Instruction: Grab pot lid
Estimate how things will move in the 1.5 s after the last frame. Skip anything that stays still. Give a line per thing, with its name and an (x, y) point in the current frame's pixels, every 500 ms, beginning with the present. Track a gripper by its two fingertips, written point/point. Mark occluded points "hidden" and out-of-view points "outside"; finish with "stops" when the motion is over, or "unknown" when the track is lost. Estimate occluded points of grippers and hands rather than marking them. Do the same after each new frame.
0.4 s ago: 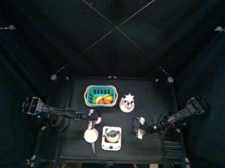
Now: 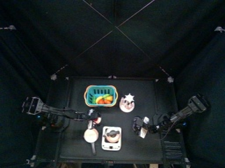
robot's right gripper: (132, 132)/(134, 124) (138, 132)/(141, 124) (140, 130)/(142, 123) (139, 128)/(141, 123)

